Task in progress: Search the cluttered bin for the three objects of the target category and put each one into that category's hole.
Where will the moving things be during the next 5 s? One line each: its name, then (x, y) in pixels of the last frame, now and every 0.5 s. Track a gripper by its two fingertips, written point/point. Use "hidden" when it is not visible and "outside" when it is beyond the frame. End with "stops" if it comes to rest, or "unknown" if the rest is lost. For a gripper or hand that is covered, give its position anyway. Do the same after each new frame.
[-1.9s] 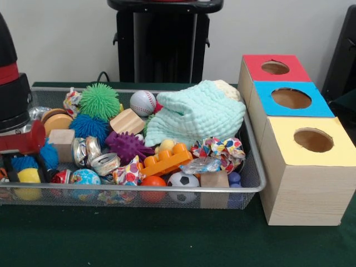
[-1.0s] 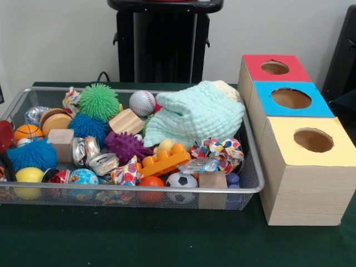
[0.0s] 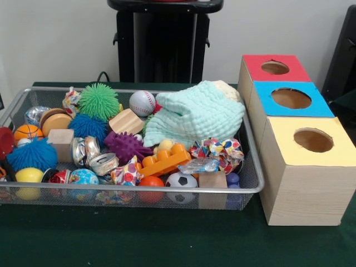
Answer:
blue spiky ball: (32, 157) (32, 157) (32, 157) (32, 157) (31, 157) (31, 158) (31, 157) (32, 157) (35, 154) (39, 148) (39, 147)
wooden cube: (61, 146) (61, 146) (61, 146) (61, 146) (60, 146) (60, 147) (60, 147) (60, 146) (63, 145) (67, 143) (68, 143)
gripper: (9, 195)/outside (9, 195)/outside (11, 197)/outside (15, 197)/outside (3, 200)/(0, 200) (2, 200)/(2, 200) (1, 200)/(1, 200) (2, 187)/(2, 187) (25, 155)/(25, 155) (35, 139)/(35, 139) (32, 139)/(32, 139)

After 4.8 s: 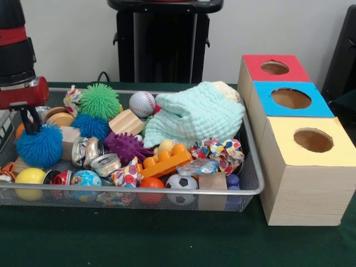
blue spiky ball: (39, 146) (39, 147) (40, 150) (39, 151) (37, 151) (37, 151) (37, 155) stops
gripper: (33, 138)/(33, 138) (32, 140)/(31, 140) (35, 143)/(15, 144) (29, 144)/(9, 145) (26, 142)/(6, 144) (24, 143)/(4, 144) (22, 156)/(2, 158) (14, 166)/outside (13, 172)/outside (12, 180)/outside (13, 183)/outside

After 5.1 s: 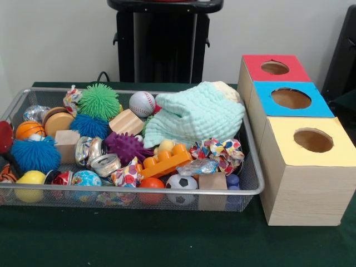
small plush tiger: (5, 181) (3, 183) (4, 179) (10, 165) (22, 146) (43, 124) (76, 94) (118, 69) (168, 55) (214, 40) (244, 42)
gripper: (14, 183)/outside outside outside (2, 166)/(2, 166) (16, 139)/(16, 139) (34, 123)/(34, 123) (70, 88)/(70, 88) (109, 63)/(109, 63) (167, 48)/(167, 48) (212, 33)/(212, 33) (240, 35)/(240, 35)

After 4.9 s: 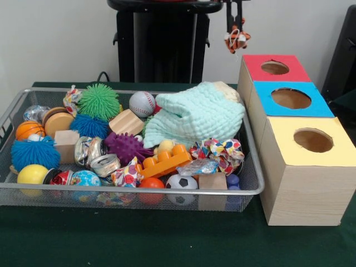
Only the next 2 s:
small plush tiger: (237, 38) (258, 50) (271, 61) stops
gripper: (233, 32)/(233, 32) (259, 47)/(259, 47) (273, 60)/(273, 60) (274, 70)/(274, 70) (273, 76)/(262, 75)

